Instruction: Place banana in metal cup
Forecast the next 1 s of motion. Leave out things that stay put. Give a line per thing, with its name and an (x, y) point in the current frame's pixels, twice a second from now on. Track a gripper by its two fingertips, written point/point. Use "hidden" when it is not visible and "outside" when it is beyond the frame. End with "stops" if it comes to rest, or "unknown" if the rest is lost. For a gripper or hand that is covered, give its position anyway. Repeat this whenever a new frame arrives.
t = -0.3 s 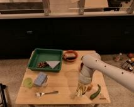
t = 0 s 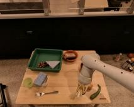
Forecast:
robot's right gripper: (86, 97)/(76, 91) (89, 98)/(73, 89) (90, 98)/(73, 89)

